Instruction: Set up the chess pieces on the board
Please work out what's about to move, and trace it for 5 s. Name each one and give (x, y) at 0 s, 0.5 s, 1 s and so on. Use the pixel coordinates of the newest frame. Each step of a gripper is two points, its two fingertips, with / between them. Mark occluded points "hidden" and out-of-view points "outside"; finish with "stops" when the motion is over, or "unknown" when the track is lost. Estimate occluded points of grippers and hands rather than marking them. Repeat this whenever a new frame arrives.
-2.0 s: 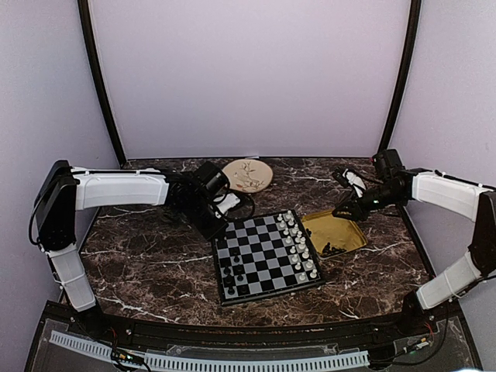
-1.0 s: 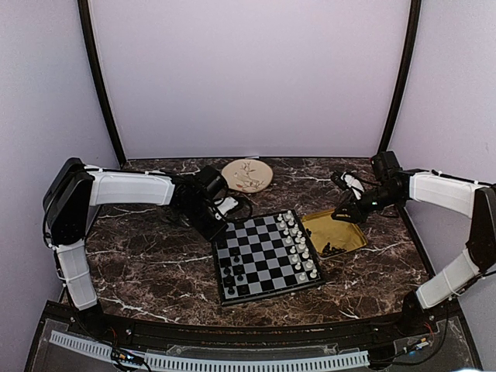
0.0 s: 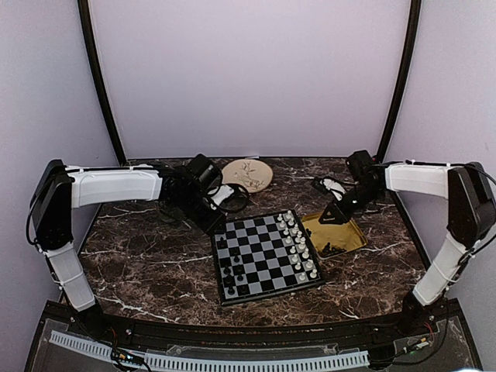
robot's right gripper: (321, 221)/(324, 217) (306, 230)/(310, 227) (303, 234)/(307, 230) (307, 233)/(311, 229) (306, 230)/(309, 225) (310, 226)/(309, 219) (308, 232)/(305, 224) (306, 238)/(302, 229) (302, 235)/(299, 229) (303, 235)/(301, 231) (315, 226)/(314, 223)

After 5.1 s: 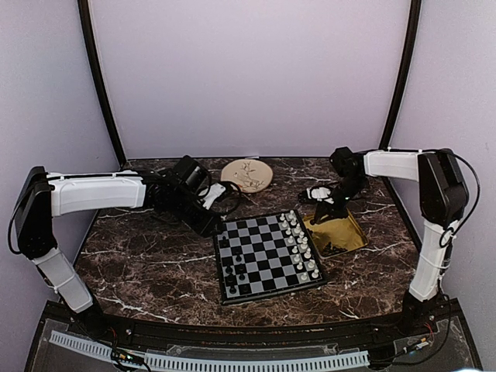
black chess piece: (312, 222) (332, 213) (334, 221) (332, 223) (332, 223) (332, 223) (332, 222) (323, 216) (280, 212) (244, 223) (228, 229)
robot's left gripper: (215, 226)/(222, 232) (213, 231)/(221, 237) (212, 231)/(220, 237) (213, 230)/(221, 235) (214, 227)/(221, 233) (214, 227)/(221, 233) (214, 227)/(221, 233) (214, 227)/(221, 233) (204, 219)/(212, 225) (186, 204)/(197, 209) (180, 199)/(191, 204)
robot's right gripper: (317, 222)/(317, 219) (333, 207)/(332, 203) (339, 216)/(338, 209) (335, 207)/(337, 199) (332, 216)/(336, 212) (330, 219)/(333, 216) (334, 222)/(335, 221) (329, 213)/(330, 212) (277, 216)/(277, 215) (244, 222)/(245, 221) (230, 230)/(231, 229)

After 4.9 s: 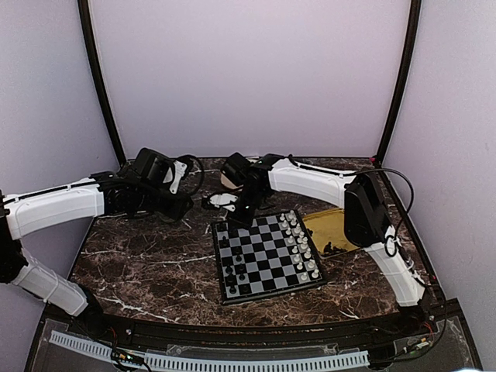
black pawn: (327, 247) (327, 247) (327, 247) (327, 247) (327, 247) (327, 247) (327, 247) (327, 247) (325, 238) (319, 212) (270, 211)
robot's left gripper: (181, 200)/(192, 204) (180, 198)/(191, 202) (180, 197)/(190, 202) (180, 197)/(191, 202) (181, 198)/(192, 203) (196, 209)/(205, 213) (199, 211)/(208, 215) (200, 211)/(208, 216) (201, 211)/(209, 216) (201, 211)/(209, 216) (193, 201)/(202, 206)
robot's right gripper: (231, 229)/(232, 228) (225, 233)/(226, 231) (224, 236)/(225, 231) (227, 237)/(229, 230) (256, 225)/(258, 218) (317, 222)/(320, 218) (329, 242)/(331, 238) (328, 245)/(330, 242) (328, 240)/(329, 238) (323, 213)/(324, 212) (272, 202)/(273, 200)

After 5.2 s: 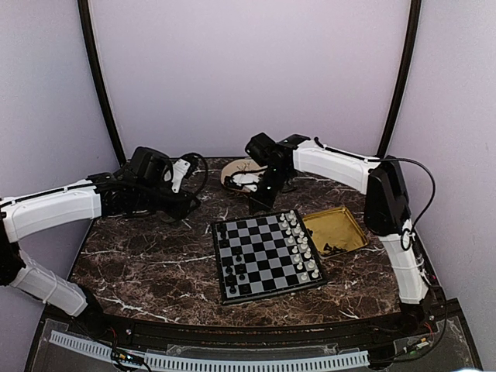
black pawn: (251, 212) (233, 224) stops
black chess piece: (339, 250) (339, 250) (339, 250) (339, 250) (339, 250) (339, 250) (339, 250) (339, 250) (339, 250) (339, 248) (332, 237)
robot's left gripper: (190, 199)/(199, 204) (188, 197)/(198, 202) (188, 197)/(198, 202) (188, 197)/(198, 202) (188, 197)/(198, 202) (189, 199)/(198, 204) (192, 204)/(201, 209) (193, 204)/(202, 210) (193, 205)/(202, 210) (194, 207)/(203, 212) (204, 211)/(211, 216)
robot's right gripper: (252, 212)/(253, 210) (236, 226)/(236, 225) (233, 226)/(233, 225) (232, 229)/(234, 225) (235, 232)/(237, 226) (262, 227)/(265, 220) (328, 226)/(331, 221) (343, 245)/(345, 240) (340, 248)/(342, 244) stops

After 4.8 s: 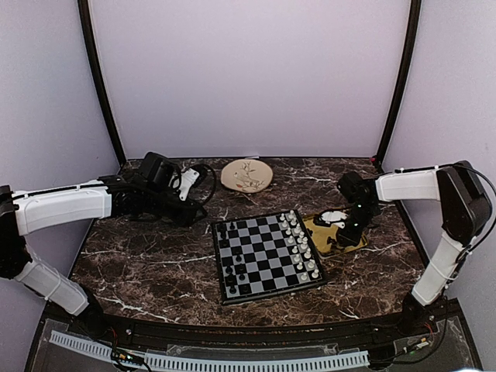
black chess piece: (339, 246) (319, 219) (277, 235) (279, 236) (281, 237) (283, 236) (283, 235) (252, 220) (256, 193) stops
robot's left gripper: (198, 209)/(207, 215) (222, 218)/(229, 226) (253, 231)/(255, 249) (268, 237)/(267, 255) (271, 233)/(270, 249) (270, 233)/(269, 242) (267, 231)/(267, 238) (240, 213)/(244, 219) (250, 194)/(254, 198) stops
robot's right gripper: (340, 246)/(341, 243) (320, 221)/(321, 218) (274, 237)/(274, 236) (272, 242)/(272, 241) (272, 244)/(272, 243) (273, 245)/(273, 244) (274, 243)/(273, 240) (285, 190)/(286, 183) (277, 168)/(280, 159) (258, 186)/(258, 176) (257, 194)/(257, 186)

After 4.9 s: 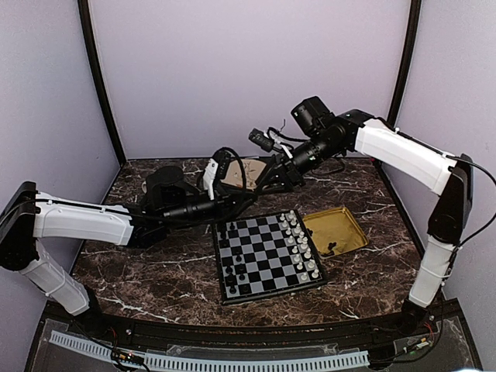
black chess piece: (257, 192) (254, 192) (251, 191) (245, 190) (237, 221) (230, 231) (227, 239) (224, 246) (224, 250) (225, 253) (226, 256)
robot's left gripper: (253, 194)/(256, 197) (252, 193)/(256, 196) (244, 191)/(252, 198) (216, 188)/(227, 199) (157, 152)/(172, 156) (146, 157)/(161, 160) (147, 159)/(162, 162) stops
robot's right gripper: (257, 193)/(257, 185) (255, 193)/(255, 190) (255, 191)/(255, 189) (251, 185)/(252, 183) (241, 221)/(242, 218) (237, 229)/(238, 225) (239, 230)/(240, 227) (231, 243)/(232, 240) (223, 246)/(224, 243) (226, 252)/(227, 248) (228, 256)/(228, 253)

